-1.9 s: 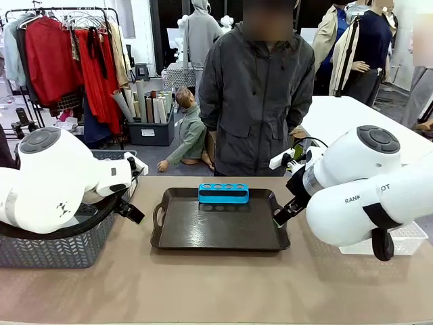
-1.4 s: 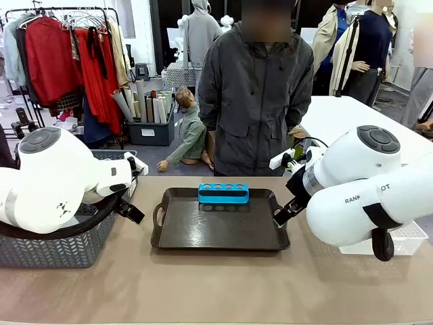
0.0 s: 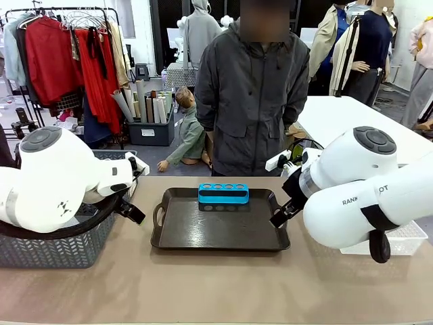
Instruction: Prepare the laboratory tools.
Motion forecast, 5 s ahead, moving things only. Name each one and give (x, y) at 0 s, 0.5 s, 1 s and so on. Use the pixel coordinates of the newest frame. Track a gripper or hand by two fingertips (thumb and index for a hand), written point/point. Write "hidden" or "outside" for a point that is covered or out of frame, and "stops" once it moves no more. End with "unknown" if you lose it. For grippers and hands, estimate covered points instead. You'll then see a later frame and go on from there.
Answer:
hand on the left: outside outside outside outside (193, 178)/(188, 184) (193, 178)/(188, 184) (194, 178)/(189, 185) (194, 179)/(189, 185) (197, 177)/(192, 183) (201, 175)/(197, 179) (203, 172)/(199, 176)
hand on the right: outside outside outside outside (269, 178)/(271, 184) (271, 179)/(274, 185) (271, 179)/(274, 185) (272, 179)/(275, 185) (297, 165)/(303, 170) (342, 180)/(354, 180) (360, 203)/(375, 209)
robot's left gripper: (143, 223)/(121, 209) (158, 215)/(138, 203) (165, 188)/(149, 177) (163, 172)/(148, 160) (165, 167)/(150, 156) (168, 157)/(153, 148) (164, 144)/(150, 135) (164, 145)/(150, 136) (164, 144)/(150, 135) (156, 151)/(142, 141) (130, 163)/(116, 152)
robot's right gripper: (291, 210)/(271, 226) (286, 208)/(265, 224) (296, 180)/(278, 196) (307, 148)/(290, 161) (309, 141)/(292, 153) (308, 138)/(293, 149) (313, 121)/(298, 131) stops

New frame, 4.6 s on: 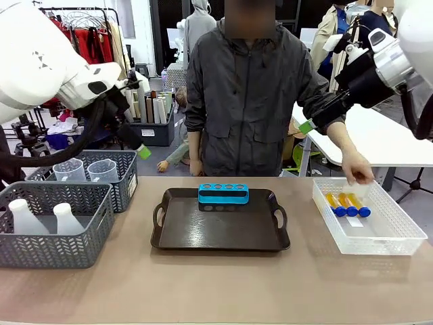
clear plastic measuring cup: (104, 177) (104, 177) (104, 177) (104, 177) (104, 177) (104, 177) (105, 176) (106, 169) (107, 155) (124, 120) (153, 98)
blue-capped tube of yellow liquid: (359, 205) (361, 207) (361, 206) (366, 195) (327, 150) (280, 111) (243, 73) (242, 36) (241, 5) (245, 3) (249, 6)
hand on the right: (351, 184)/(365, 183) (362, 207)/(377, 215) (360, 207)/(375, 214) (364, 196)/(381, 196) (323, 143)/(338, 146) (276, 107)/(285, 104) (238, 71)/(243, 63) (243, 33)/(247, 28) (247, 1)/(249, 0) (251, 0)/(253, 0) (254, 1)/(256, 0)
robot's left gripper: (149, 155)/(136, 145) (127, 163)/(111, 152) (115, 174)/(95, 166) (112, 173)/(90, 167) (110, 179)/(88, 173) (113, 186)/(92, 180) (104, 187)/(93, 184) (100, 184)/(97, 183) (99, 164)/(95, 162) (109, 129)/(105, 128) (138, 102)/(136, 100)

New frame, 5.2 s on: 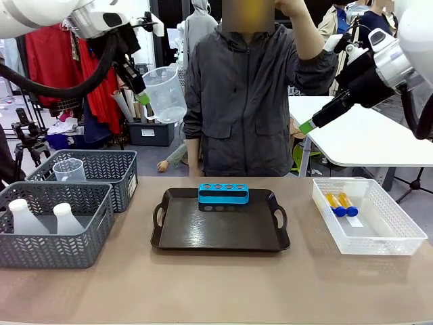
clear plastic measuring cup: (164, 95) (167, 103) (183, 126) (202, 154) (205, 158) (203, 153) (209, 155) (218, 161) (241, 179) (246, 201) (248, 213)
blue-capped tube of yellow liquid: (250, 9) (248, 33) (245, 84) (241, 141) (240, 175) (240, 186) stops
hand on the left: (202, 178)/(198, 184) (202, 176)/(198, 181) (201, 175)/(197, 179) (201, 173)/(197, 177) (201, 171)/(198, 175) (204, 170)/(200, 174) (207, 171)/(203, 175) (209, 172)/(205, 176) (205, 173)/(201, 177) (201, 171)/(198, 175) (201, 171)/(197, 175)
hand on the right: (255, 2)/(257, 0) (249, 23)/(250, 9) (246, 76)/(246, 62) (243, 136)/(242, 126) (240, 167)/(243, 164) (247, 173)/(254, 177) (269, 175)/(275, 179) (291, 173)/(296, 178) (306, 156)/(317, 165) (348, 205)/(364, 214) (350, 201)/(365, 208)
robot's left gripper: (148, 104)/(146, 102) (149, 106)/(147, 104) (171, 137)/(170, 135) (189, 164)/(188, 162) (187, 162)/(186, 160) (183, 157)/(182, 155) (184, 158)/(182, 156) (201, 163)/(200, 160) (222, 181)/(222, 178) (229, 200)/(229, 197) (232, 211)/(232, 208)

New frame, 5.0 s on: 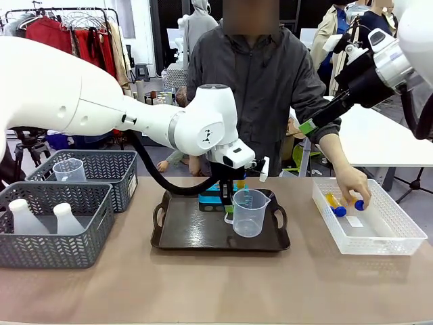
blue-capped tube of orange liquid: (353, 202) (303, 159) (253, 115) (240, 75) (237, 44) (235, 20) (233, 17) (231, 49) (228, 81) (227, 145) (229, 173)
hand on the right: (350, 201)/(365, 208) (298, 156)/(310, 156) (246, 111)/(255, 103) (236, 69)/(238, 55) (236, 38)/(236, 27) (236, 14)/(236, 10) (234, 12)/(236, 10) (228, 43)/(235, 36) (223, 73)/(233, 61) (221, 138)/(229, 130) (224, 167)/(231, 165)
robot's left gripper: (232, 211)/(232, 208) (229, 214)/(230, 207) (228, 213)/(230, 197) (220, 193)/(221, 174) (193, 171)/(189, 154) (144, 152)/(130, 136) (91, 159)/(69, 145) (80, 164)/(54, 152) (81, 166)/(55, 153) (56, 183)/(28, 173) (37, 198)/(6, 192)

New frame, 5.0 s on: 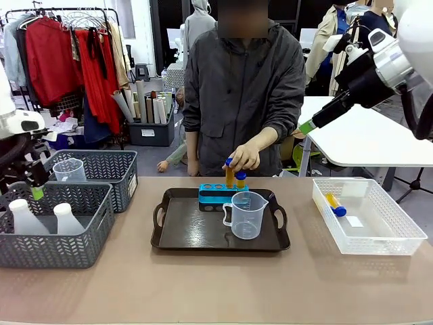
translucent white conical flask: (28, 224) (28, 224) (28, 224) (29, 224) (29, 224) (31, 218) (37, 183) (48, 134) (73, 108) (81, 99) (93, 97)
blue-capped tube of orange liquid: (229, 173) (229, 186) stops
blue-capped tube of yellow liquid: (335, 204) (335, 204) (335, 204) (335, 204) (335, 204) (335, 204) (337, 203) (336, 187) (289, 131) (257, 74) (248, 33)
hand on the left: (200, 173)/(196, 177) (200, 171)/(196, 175) (208, 172)/(204, 176) (205, 173)/(201, 177) (199, 174)/(194, 178) (193, 175)/(189, 179) (191, 174)/(187, 178) (195, 174)/(191, 178) (200, 175)/(196, 179) (202, 176)/(198, 180) (203, 176)/(198, 181)
hand on the right: (224, 167)/(231, 165) (222, 175)/(231, 178) (265, 172)/(272, 176) (279, 165)/(286, 170) (287, 157)/(292, 164) (301, 161)/(306, 170) (337, 202)/(350, 210) (335, 185)/(349, 188) (284, 124)/(296, 122) (253, 65)/(263, 57) (250, 27)/(256, 19)
robot's left gripper: (37, 198)/(6, 192) (33, 211)/(1, 207) (33, 214)/(1, 209) (32, 215)/(4, 212) (25, 216)/(11, 215) (28, 211)/(15, 210) (31, 169)/(18, 165) (46, 116)/(33, 110) (68, 88)/(57, 82) (73, 85)/(63, 79) (80, 84)/(70, 77)

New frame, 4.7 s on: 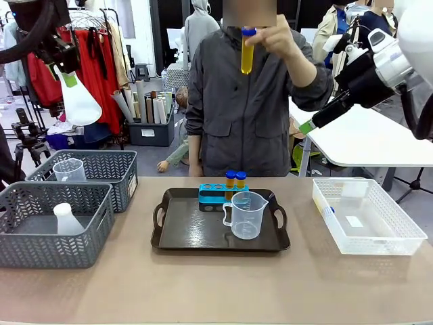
translucent white conical flask: (79, 100) (102, 95) (124, 97) (145, 109) (167, 121) (174, 126) (172, 129) (171, 131) (173, 134) (179, 142) (184, 153)
blue-capped tube of yellow liquid: (248, 51) (249, 21) (246, 12) (238, 37) (230, 61) (225, 94) (222, 132) (220, 171) (219, 186) stops
hand on the right: (246, 43)/(254, 31) (252, 16)/(257, 12) (251, 9)/(254, 7) (243, 31)/(243, 23) (234, 53)/(232, 39) (227, 83)/(227, 71) (221, 119)/(225, 114) (216, 154)/(223, 156) (248, 158)/(256, 162) (293, 172)/(298, 178) (295, 151)/(298, 159)
robot's left gripper: (72, 85)/(62, 79) (92, 82)/(83, 75) (125, 79)/(116, 72) (154, 93)/(146, 87) (171, 109)/(164, 103) (174, 121)/(168, 115) (168, 117)/(162, 112) (166, 118)/(160, 113) (167, 119)/(161, 113) (178, 129)/(172, 122) (183, 142)/(178, 135)

